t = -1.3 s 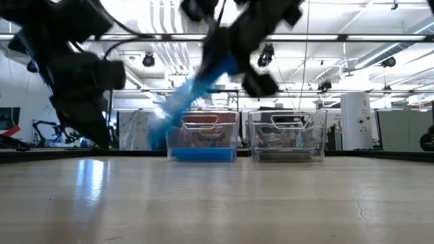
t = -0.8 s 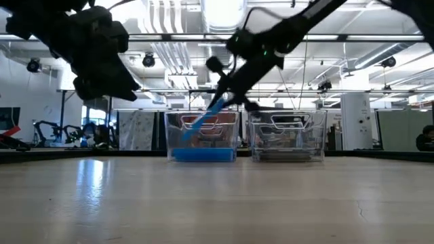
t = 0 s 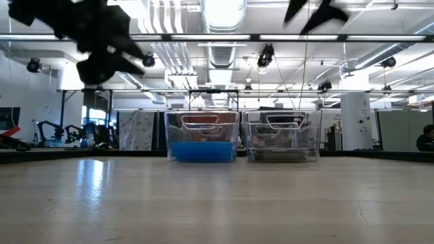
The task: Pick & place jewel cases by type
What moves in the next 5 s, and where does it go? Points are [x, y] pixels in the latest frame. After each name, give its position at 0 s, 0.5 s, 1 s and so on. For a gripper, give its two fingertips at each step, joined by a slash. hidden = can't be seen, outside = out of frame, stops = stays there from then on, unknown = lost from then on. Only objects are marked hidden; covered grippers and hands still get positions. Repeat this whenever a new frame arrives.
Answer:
robot's left gripper: [142, 74]/[145, 63] [171, 9]/outside [127, 14]/outside [91, 67]/[82, 52] [105, 58]/[99, 45] [107, 74]/[103, 61] [112, 77]/[107, 71] stops
robot's right gripper: [281, 36]/[294, 46] [306, 8]/[318, 31] [331, 3]/[328, 31] [350, 76]/[346, 92] [344, 40]/[339, 63] [339, 49]/[336, 70] [339, 50]/[336, 65] [370, 34]/[348, 42] [430, 5]/[381, 31] [422, 7]/[376, 31] [422, 8]/[376, 31]

